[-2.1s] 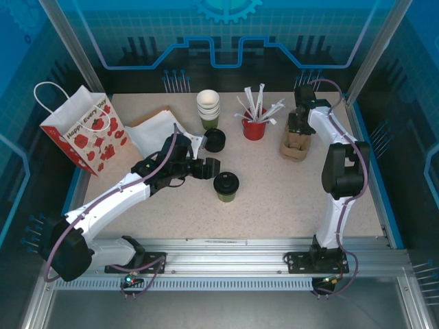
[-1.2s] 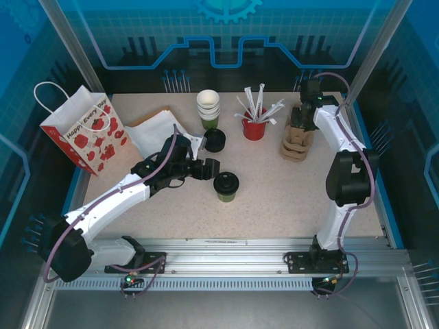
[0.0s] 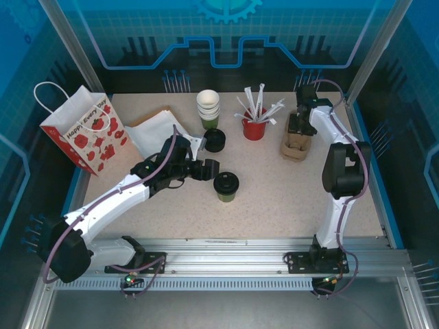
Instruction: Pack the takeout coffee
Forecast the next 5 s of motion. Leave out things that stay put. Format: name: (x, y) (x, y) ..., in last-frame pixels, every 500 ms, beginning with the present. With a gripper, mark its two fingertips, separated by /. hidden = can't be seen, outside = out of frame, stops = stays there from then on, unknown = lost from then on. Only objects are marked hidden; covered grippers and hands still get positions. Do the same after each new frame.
brown pulp cup carrier: (297, 132) (297, 132) (299, 129) (301, 126) (300, 126) (299, 125) (299, 123) (302, 121) (295, 126) (272, 150) (263, 168)
robot's left gripper: (201, 163)/(218, 166) (201, 163)/(218, 167) (201, 163)/(217, 167) (227, 154)/(240, 159) (272, 146)/(280, 146) (279, 142)/(286, 141) (281, 140)/(288, 137) (280, 140)/(287, 137) (262, 142)/(271, 141) (207, 139)/(219, 138) (186, 153)/(199, 152)
robot's right gripper: (293, 131)/(304, 132) (294, 130)/(302, 131) (296, 127)/(305, 128) (302, 121)/(309, 124) (298, 120)/(305, 123) (298, 119)/(304, 122) (298, 119)/(304, 122) (299, 120)/(305, 123) (304, 119)/(311, 121) (264, 155)/(272, 152) (259, 169)/(267, 166)

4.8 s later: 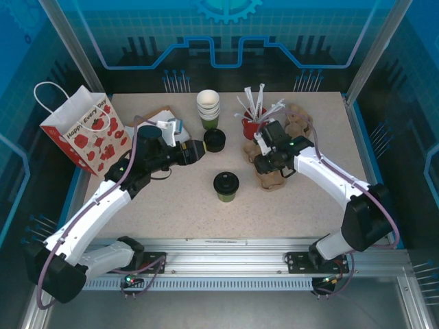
brown pulp cup carrier: (264, 166) (262, 171) (261, 175) (259, 178) (249, 185) (237, 194) stops
green coffee cup with black lid: (226, 186) (226, 186) (226, 186) (226, 186) (226, 186) (214, 196) stops
robot's left gripper: (192, 147)/(205, 146) (183, 159)/(196, 157) (181, 163)/(194, 161) (180, 164)/(194, 162) (181, 164)/(194, 162) (180, 164)/(194, 162) (179, 163)/(194, 161) (171, 153)/(186, 151) (101, 107)/(121, 99) (78, 109)/(99, 102) (94, 107)/(101, 104)
robot's right gripper: (260, 166)/(267, 163) (256, 175)/(263, 172) (256, 175)/(264, 172) (256, 178)/(264, 175) (246, 185)/(254, 182) (233, 194)/(240, 190) (234, 191)/(242, 187) (234, 190)/(247, 183) (221, 173)/(236, 163) stops

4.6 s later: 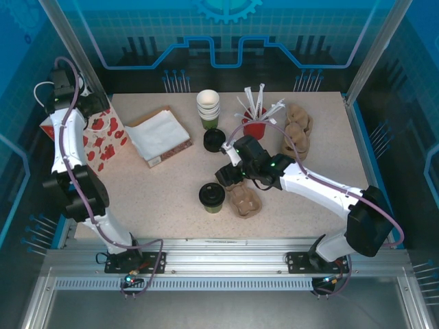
red and white paper bag: (88, 132) (92, 135) (97, 138) (162, 128) (227, 119) (253, 130) (266, 135) (275, 146) stops
robot's left gripper: (82, 108)/(101, 103) (96, 107)/(101, 106) (99, 100)/(100, 100) (151, 78)/(152, 79) (248, 118)/(248, 119) (265, 132)/(265, 133) (266, 139)/(265, 140) (277, 155)/(276, 156) (280, 159)/(279, 160) (279, 155)/(275, 160) (264, 139)/(260, 159)
robot's right gripper: (219, 174)/(234, 164) (220, 174)/(234, 165) (221, 175)/(235, 166) (242, 154)/(259, 147) (293, 134)/(313, 133) (299, 131)/(319, 132) (313, 116)/(335, 118) (319, 103)/(344, 106) (319, 104)/(342, 107) (308, 108)/(330, 110) (277, 122)/(299, 117)

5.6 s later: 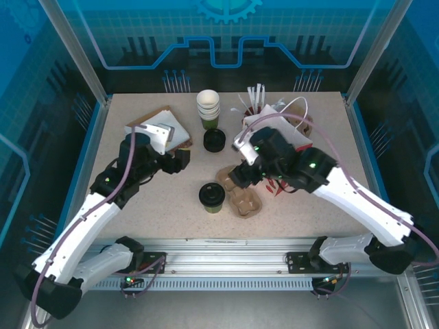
brown pulp cup carrier: (239, 192) (239, 192) (239, 192) (239, 192) (239, 192) (239, 192) (239, 192) (240, 192) (241, 191) (239, 188) (234, 179)
robot's left gripper: (169, 143)/(188, 150) (165, 151)/(183, 151) (173, 152)/(190, 152) stops
robot's right gripper: (234, 172)/(250, 156) (239, 194)/(254, 179) (241, 196)/(256, 184) (239, 195)/(249, 187) (235, 193)/(244, 187) (235, 195)/(244, 189) (234, 191)/(243, 186) (234, 192)/(243, 187) (236, 191)/(246, 186) stops

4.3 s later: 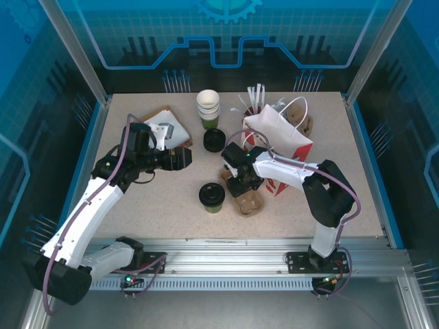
brown pulp cup carrier: (241, 191) (236, 182) (231, 174) (239, 153) (257, 124) (274, 101) (289, 104) (293, 105) (289, 104) (285, 107) (280, 112)
robot's left gripper: (174, 154)/(191, 155) (174, 154)/(191, 155) (174, 154)/(191, 155) (166, 150)/(184, 151) (172, 141)/(189, 141) (220, 121)/(235, 126) (251, 107)/(263, 115) (256, 113)/(261, 116) (256, 113)/(261, 116) (257, 115)/(258, 115) (255, 114)/(255, 114)
robot's right gripper: (236, 192)/(246, 187) (237, 191)/(244, 187) (233, 179)/(240, 175) (212, 160)/(219, 155) (212, 137)/(218, 131) (276, 102)/(284, 99) (288, 107)/(297, 105) (289, 108)/(298, 106) (283, 107)/(292, 104) (281, 106)/(289, 103) (276, 115)/(283, 112)

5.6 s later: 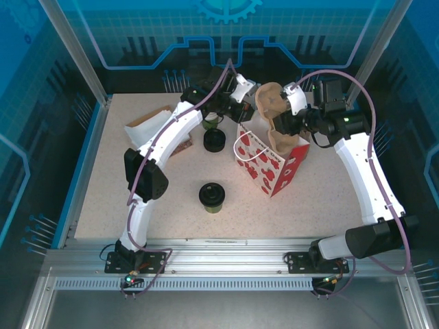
brown pulp cup carrier: (277, 118) (278, 127) (278, 132) (276, 136) (275, 139) (275, 141) (274, 143) (273, 145) (272, 148) (271, 153) (270, 158)
robot's left gripper: (253, 115)/(253, 115) (253, 115)/(253, 115) (253, 115)/(253, 115) (250, 114)/(252, 115) (247, 112)/(252, 114) (245, 110)/(250, 113) (244, 110)/(249, 113) (243, 106)/(252, 110) (234, 95)/(246, 100) (217, 112)/(229, 116) (209, 126)/(222, 129)
robot's right gripper: (274, 121)/(280, 117) (274, 130)/(281, 126) (273, 137)/(279, 133) (272, 141)/(278, 137) (272, 143)/(278, 140) (271, 145)/(277, 141) (271, 147)/(276, 144) (270, 149)/(276, 146) (268, 154)/(274, 150) (266, 160)/(272, 156) (258, 169)/(264, 166)

